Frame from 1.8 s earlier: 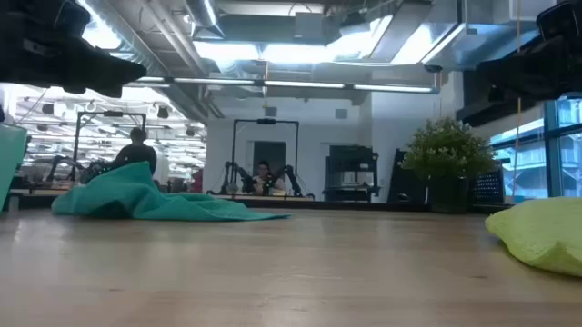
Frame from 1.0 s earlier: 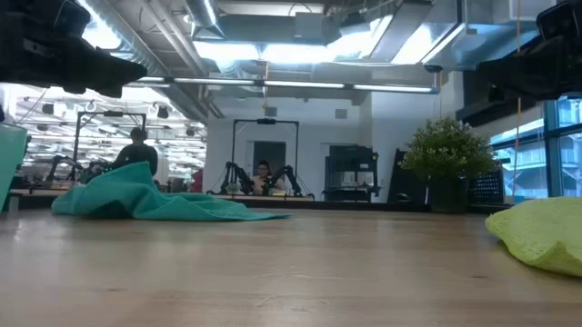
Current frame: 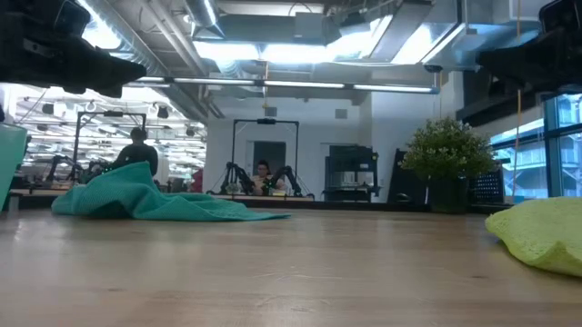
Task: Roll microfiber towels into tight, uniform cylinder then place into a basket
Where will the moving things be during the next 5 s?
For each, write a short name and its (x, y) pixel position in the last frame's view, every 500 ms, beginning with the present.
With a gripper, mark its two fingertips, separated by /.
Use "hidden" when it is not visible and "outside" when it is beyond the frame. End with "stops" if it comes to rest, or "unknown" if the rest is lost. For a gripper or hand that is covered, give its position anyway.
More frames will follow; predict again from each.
teal microfiber towel: (153, 199) (153, 199) (153, 199) (153, 199) (153, 199) (153, 199) (153, 199) (153, 199) (153, 199) (152, 197) (150, 182)
robot's left gripper: (145, 71)/(143, 70) (146, 72)/(142, 70) (144, 69)/(143, 68) (145, 62)/(145, 62) (154, 49)/(154, 49) (151, 105)/(151, 105) (144, 131)/(143, 128) (138, 166)/(136, 165) (143, 164)/(142, 161) (141, 183)/(140, 181) (175, 134)/(175, 134)
robot's right gripper: (482, 48)/(480, 49) (482, 51)/(480, 52) (481, 61)/(480, 62) (465, 69)/(465, 69) (465, 69)/(465, 69) (463, 72)/(463, 72) (463, 72)/(462, 73) (463, 72)/(462, 73) (463, 72)/(462, 73) (463, 72)/(462, 73) (462, 56)/(462, 56)

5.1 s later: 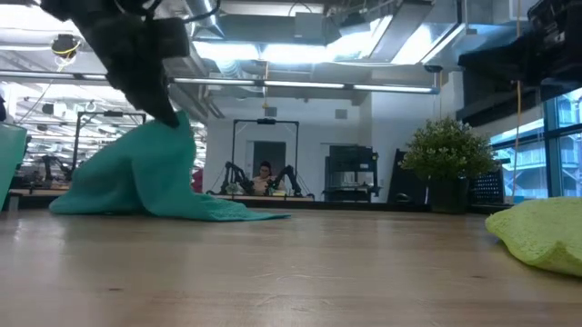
teal microfiber towel: (149, 179) (150, 173) (149, 170) (147, 170) (146, 170) (144, 170) (146, 169) (191, 147) (225, 131) (243, 137) (240, 167)
robot's left gripper: (176, 125)/(176, 125) (158, 104)/(158, 104) (147, 104)/(147, 104) (144, 103)/(144, 103) (141, 104)/(141, 104) (140, 104)/(140, 104) (145, 104)/(145, 104) (173, 56)/(173, 56) (191, 45)/(191, 45) (196, 68)/(196, 68) (171, 118)/(171, 118)
robot's right gripper: (461, 50)/(461, 50) (416, 51)/(416, 51) (337, 113)/(337, 113) (291, 159)/(290, 160) (282, 201)/(282, 198) (278, 213)/(279, 211) (279, 212)/(279, 212) (292, 107)/(292, 107) (317, 79)/(317, 79) (326, 90)/(326, 90) (349, 139)/(349, 139)

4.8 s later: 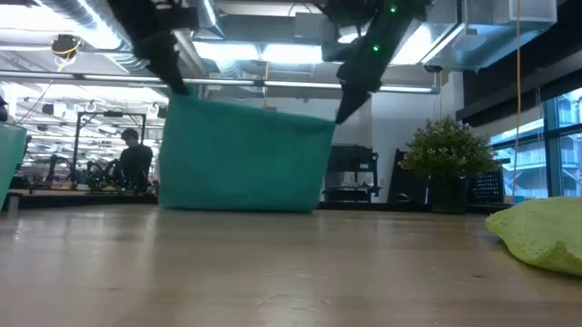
teal microfiber towel: (243, 158) (236, 181) (227, 199) (222, 209) (225, 215) (225, 215) (236, 216) (225, 217) (214, 217) (208, 217) (209, 217)
robot's left gripper: (186, 97)/(186, 97) (151, 147)/(151, 147) (123, 177)/(123, 177) (129, 174)/(124, 172) (157, 169)/(155, 170) (148, 199)/(148, 201) (133, 221)/(131, 222) (144, 193)/(141, 193) (111, 210)/(109, 213) (110, 214)/(107, 215) (81, 196)/(73, 197)
robot's right gripper: (339, 118)/(339, 118) (354, 170)/(354, 170) (364, 185)/(364, 185) (359, 181)/(357, 182) (339, 151)/(337, 154) (331, 216)/(327, 217) (334, 219)/(333, 219) (331, 197)/(332, 195) (311, 199)/(309, 200) (314, 209)/(316, 204) (320, 185)/(315, 183)

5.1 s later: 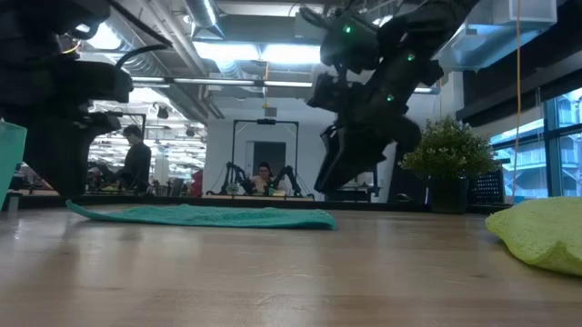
teal microfiber towel: (209, 217) (208, 217) (205, 217) (201, 217) (207, 211) (224, 195) (235, 187) (236, 189) (237, 195) (236, 207) (233, 208)
robot's left gripper: (80, 196)/(72, 197) (71, 218)/(67, 220) (74, 216)/(74, 216) (68, 218)/(68, 218) (83, 195)/(83, 195) (131, 147)/(131, 147) (151, 156)/(151, 156) (165, 161)/(165, 161) (163, 160)/(166, 162) (172, 181)/(175, 183) (153, 208)/(153, 210)
robot's right gripper: (322, 185)/(315, 183) (327, 190)/(318, 188) (335, 216)/(320, 214) (323, 234)/(315, 230) (326, 213)/(325, 213) (320, 157)/(320, 157) (317, 162)/(317, 162) (317, 165)/(317, 165) (311, 163)/(313, 161) (297, 166)/(297, 168) (306, 200)/(310, 197)

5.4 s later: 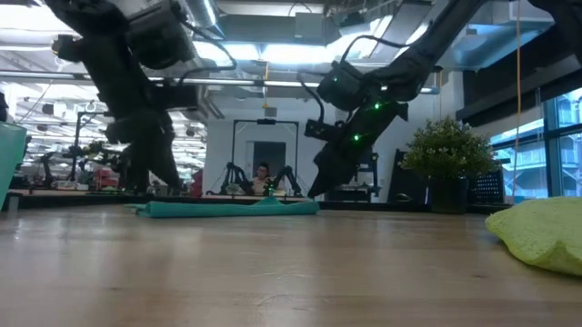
teal microfiber towel: (228, 209) (226, 209) (219, 211) (220, 211) (223, 211) (227, 212) (227, 212) (225, 212) (222, 212) (226, 198) (238, 192)
robot's left gripper: (178, 183)/(177, 185) (142, 208)/(142, 210) (165, 201)/(165, 201) (160, 200)/(160, 202) (165, 219)/(165, 220) (190, 195)/(190, 195) (186, 168)/(185, 168) stops
robot's right gripper: (306, 190)/(309, 186) (297, 202)/(298, 200) (299, 196)/(302, 194) (284, 181)/(284, 181) (285, 199)/(287, 198) (280, 181)/(280, 178) (268, 198)/(259, 190) (254, 196)/(246, 187) (234, 217)/(228, 207) (233, 171)/(233, 170) (252, 159)/(252, 159)

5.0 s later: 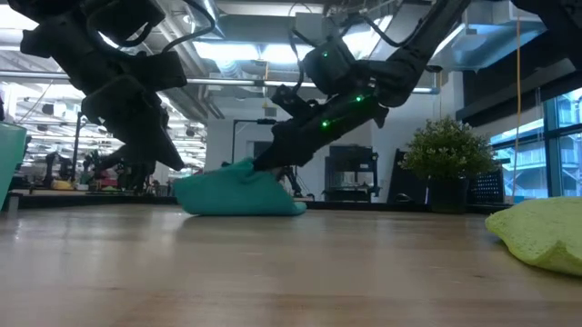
teal microfiber towel: (238, 192) (273, 191) (289, 197) (289, 200) (288, 203) (287, 204) (279, 206) (261, 208) (254, 209) (252, 209) (249, 208)
robot's right gripper: (252, 159)/(252, 159) (285, 162)/(285, 162) (304, 173)/(304, 173) (301, 177)/(304, 176) (296, 162)/(304, 161) (306, 194)/(311, 193) (306, 208)/(309, 208) (280, 186)/(283, 189) (294, 206)/(291, 200) (293, 218)/(290, 211) (293, 220)/(293, 218)

